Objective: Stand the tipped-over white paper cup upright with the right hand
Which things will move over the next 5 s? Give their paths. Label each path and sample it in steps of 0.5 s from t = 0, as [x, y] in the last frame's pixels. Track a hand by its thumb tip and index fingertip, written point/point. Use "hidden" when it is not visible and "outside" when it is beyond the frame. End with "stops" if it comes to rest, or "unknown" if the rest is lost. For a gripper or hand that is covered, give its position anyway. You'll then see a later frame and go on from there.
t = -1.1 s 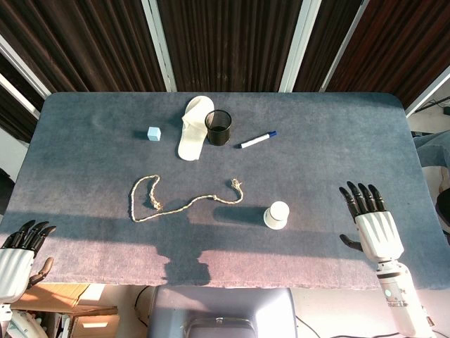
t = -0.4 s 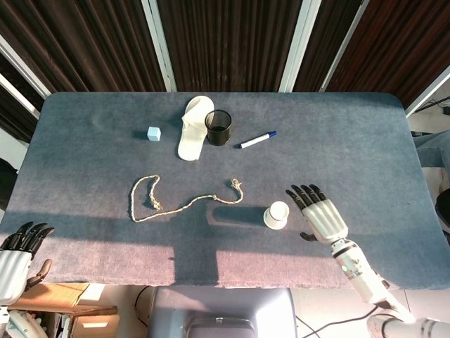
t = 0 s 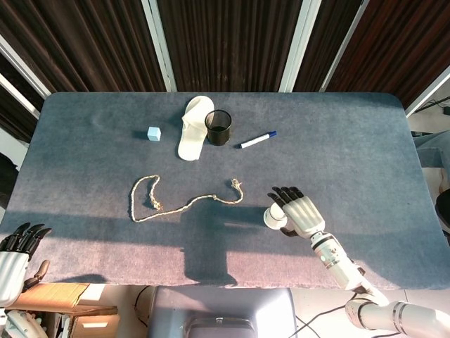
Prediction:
white paper cup: [276, 215] [276, 214] [276, 208] [267, 214] [274, 227] [281, 223] [282, 223] [281, 223] [274, 225] [270, 232] [275, 239]
right robot hand: [281, 229]/[268, 194] [278, 220]/[266, 202] [280, 213]/[271, 196] [275, 219]/[265, 201] [284, 230]/[272, 214] [289, 237]/[276, 206] [285, 238]/[270, 207] [284, 235]/[272, 210] [276, 238]/[269, 213] [270, 246]/[267, 219] [277, 254]/[271, 224]

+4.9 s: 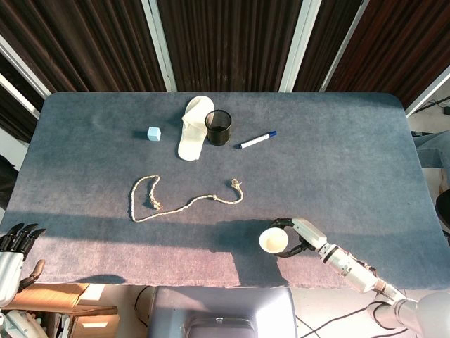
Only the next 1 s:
right robot hand: [275, 254]/[271, 227] [284, 251]/[273, 215] [294, 246]/[287, 199]

